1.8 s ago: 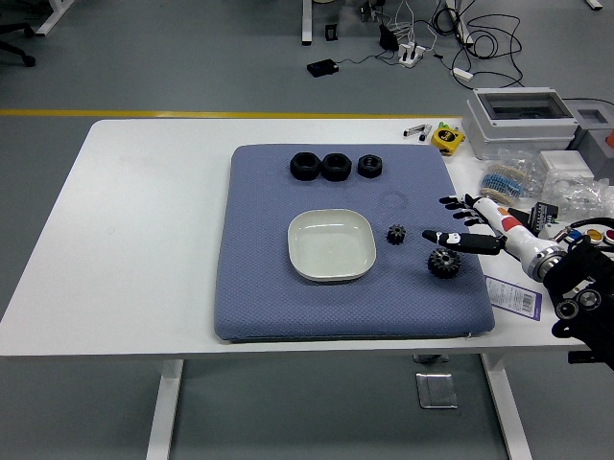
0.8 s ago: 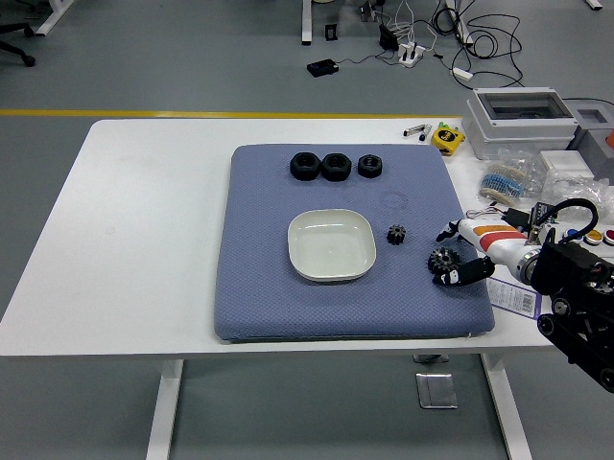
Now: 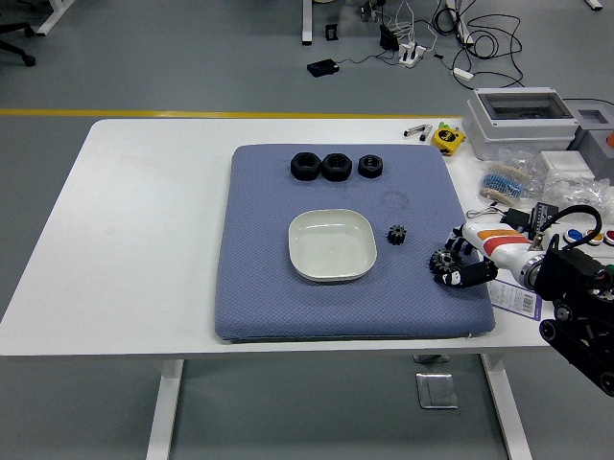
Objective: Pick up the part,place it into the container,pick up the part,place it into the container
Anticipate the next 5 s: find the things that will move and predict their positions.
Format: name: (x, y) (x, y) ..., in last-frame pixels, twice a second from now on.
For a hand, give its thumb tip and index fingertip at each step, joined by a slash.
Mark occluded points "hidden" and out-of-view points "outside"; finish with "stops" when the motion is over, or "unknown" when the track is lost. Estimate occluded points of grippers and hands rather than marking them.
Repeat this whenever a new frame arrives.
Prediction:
large dark metal gear: (445, 263) (432, 258) (413, 249) (362, 235) (329, 232) (322, 233) stops
five-fingered robot hand: (436, 278)/(447, 249) (423, 271)/(432, 244) (404, 262)/(412, 236) (352, 249)/(363, 220) (322, 243)/(331, 186) (351, 231)/(354, 162) (384, 229)/(387, 179) (386, 246)/(389, 216) (394, 246)/(397, 220) (398, 248)/(401, 226) (397, 247)/(402, 229)

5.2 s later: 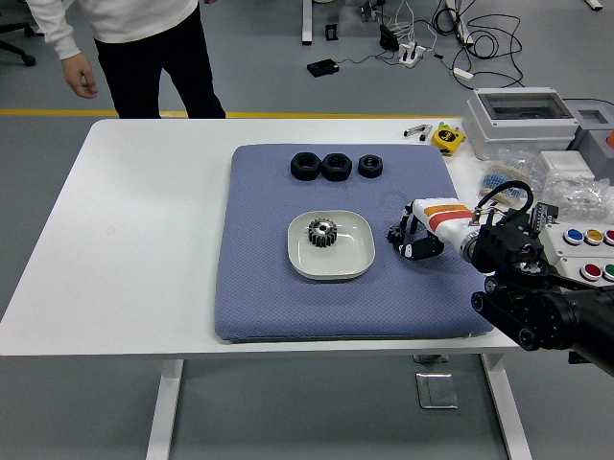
small black gear: (396, 235) (396, 236) (399, 231) (395, 222) (370, 219) (341, 260) stops
five-fingered robot hand: (396, 246)/(402, 229) (394, 247)/(402, 229) (395, 242)/(406, 226) (390, 233)/(403, 218) (366, 227)/(376, 209) (328, 249)/(334, 220) (319, 239)/(334, 177) (335, 235)/(352, 185) (378, 216)/(374, 181) (451, 195)/(414, 178) (505, 194)/(464, 205)

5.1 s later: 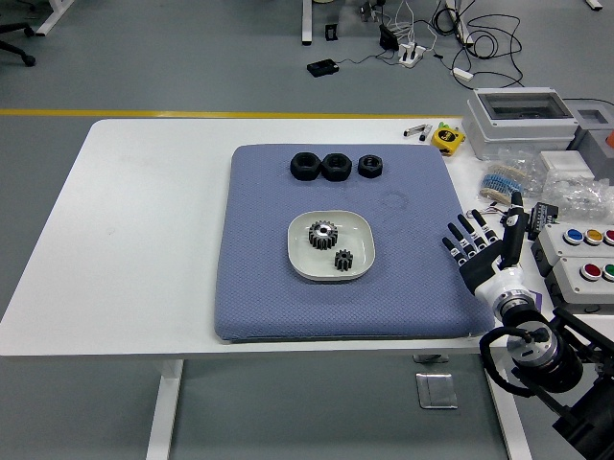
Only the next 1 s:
five-fingered robot hand: (516, 194)/(474, 211) (520, 196)/(477, 213) (515, 173)/(458, 186)

